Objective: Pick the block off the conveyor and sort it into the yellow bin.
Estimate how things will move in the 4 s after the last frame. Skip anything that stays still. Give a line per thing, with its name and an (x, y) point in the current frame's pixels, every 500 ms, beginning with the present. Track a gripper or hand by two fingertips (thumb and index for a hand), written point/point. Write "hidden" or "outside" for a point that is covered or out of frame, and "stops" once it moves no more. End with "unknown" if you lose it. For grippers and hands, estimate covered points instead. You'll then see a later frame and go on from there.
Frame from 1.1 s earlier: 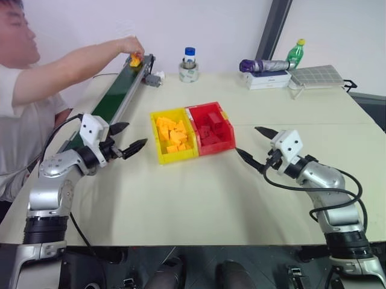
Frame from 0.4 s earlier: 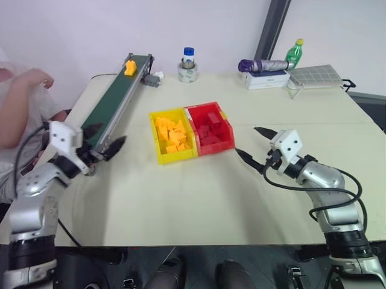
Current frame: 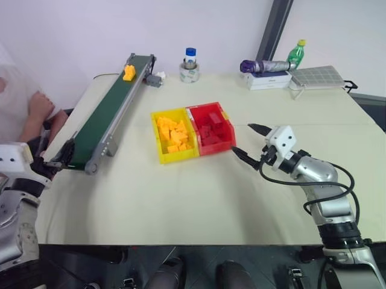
yellow toy block: (129, 73) (128, 79) (122, 87) (116, 95) (110, 104) (101, 115) (124, 115) (147, 115) (165, 117)
left gripper: (73, 138)/(49, 131) (70, 135)/(41, 133) (74, 127)/(43, 126) (75, 123)/(44, 122) (85, 116)/(56, 114) (105, 115)/(81, 111) (131, 114)/(110, 111) (156, 114)/(138, 110) (175, 114)/(159, 111)
right gripper: (231, 147)/(248, 125) (224, 148)/(239, 126) (222, 149)/(237, 127) (221, 149)/(237, 127) (222, 151)/(237, 128) (222, 154)/(237, 132) (223, 153)/(239, 131) (224, 152)/(240, 130) (225, 151)/(242, 128)
hand on the left: (48, 101)/(52, 108) (57, 105)/(62, 113) (56, 105)/(62, 114) (57, 106)/(62, 109) (58, 106)/(63, 109) outside outside outside (51, 109)/(55, 112)

